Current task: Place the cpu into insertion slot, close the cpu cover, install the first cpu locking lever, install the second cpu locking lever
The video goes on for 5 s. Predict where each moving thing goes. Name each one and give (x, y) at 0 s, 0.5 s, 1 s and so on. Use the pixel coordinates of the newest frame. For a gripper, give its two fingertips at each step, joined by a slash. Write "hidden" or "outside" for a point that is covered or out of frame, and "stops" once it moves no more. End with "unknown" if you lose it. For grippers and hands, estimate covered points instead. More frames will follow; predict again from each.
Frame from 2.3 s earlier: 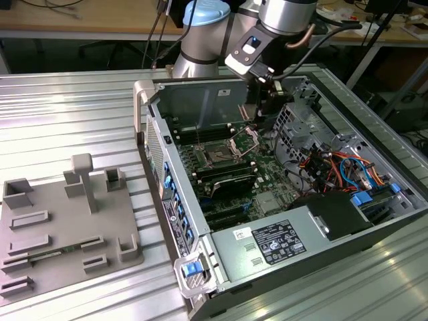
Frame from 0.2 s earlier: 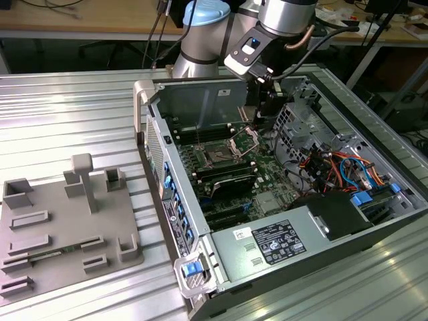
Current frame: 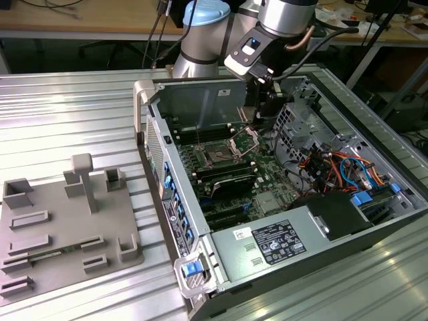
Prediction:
CPU chip: (248, 114) (248, 114) (247, 114) (246, 115) (246, 116) (246, 118) (247, 122) stops
gripper: (257, 122)/(250, 106) (256, 122)/(249, 107) (256, 122)/(249, 107) (256, 122)/(248, 107) (254, 124)/(247, 108) (255, 126)/(247, 111) (256, 130)/(248, 114) stops

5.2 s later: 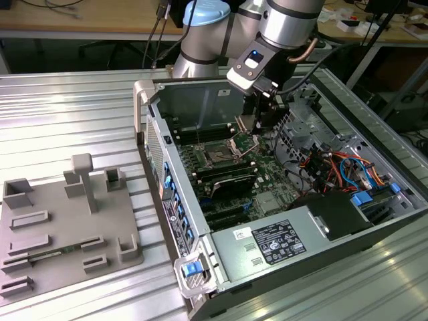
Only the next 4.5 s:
CPU chip: (247, 123) (247, 124) (246, 126) (245, 127) (245, 128) (245, 129) (244, 130) (244, 131) stops
gripper: (256, 131)/(248, 115) (256, 131)/(247, 116) (256, 133)/(247, 117) (255, 134)/(246, 119) (255, 135)/(246, 120) (254, 136)/(246, 121) (254, 137)/(245, 121) (254, 138)/(245, 122) (253, 140)/(244, 124) (252, 141)/(243, 126)

